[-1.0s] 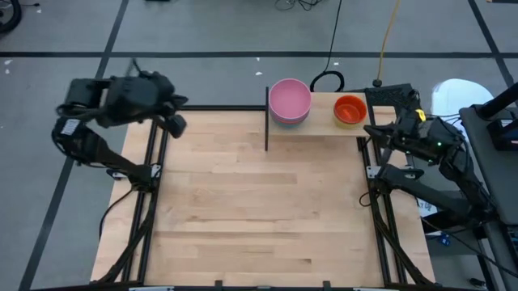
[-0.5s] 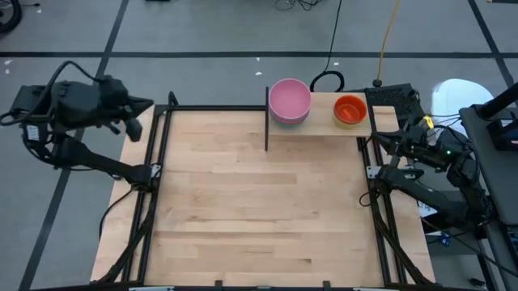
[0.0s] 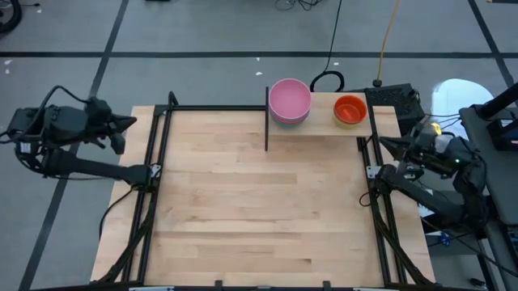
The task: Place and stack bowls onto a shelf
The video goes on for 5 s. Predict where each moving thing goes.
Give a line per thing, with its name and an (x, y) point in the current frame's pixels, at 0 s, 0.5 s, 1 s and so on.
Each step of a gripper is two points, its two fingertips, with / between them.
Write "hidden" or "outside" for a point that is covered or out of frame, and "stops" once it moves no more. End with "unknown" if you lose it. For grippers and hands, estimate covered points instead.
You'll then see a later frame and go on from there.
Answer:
robot's left gripper: (140, 119)/(141, 119) (135, 130)/(135, 130) (143, 139)/(143, 140) (157, 144)/(157, 144) (173, 145)/(173, 146) (193, 155)/(193, 155) (197, 158)/(197, 158) (198, 160)/(198, 160) (199, 162)/(199, 163) (200, 164)/(200, 164) (200, 167)/(200, 168)
robot's right gripper: (378, 137)/(378, 137) (377, 140)/(377, 140) (374, 146)/(374, 146) (373, 149)/(373, 149) (374, 145)/(374, 145) (359, 144)/(359, 144) (345, 146)/(345, 146) (335, 147)/(335, 147) (330, 150)/(330, 150) stops

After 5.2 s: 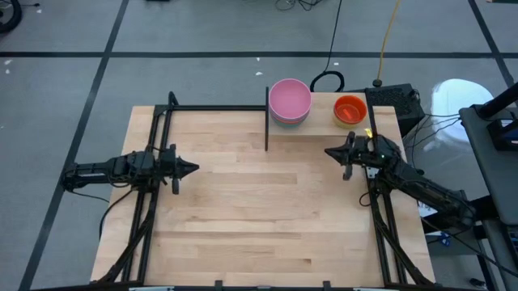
robot's right gripper: (325, 151)/(325, 151) (324, 167)/(324, 167) (325, 179)/(325, 179) stops

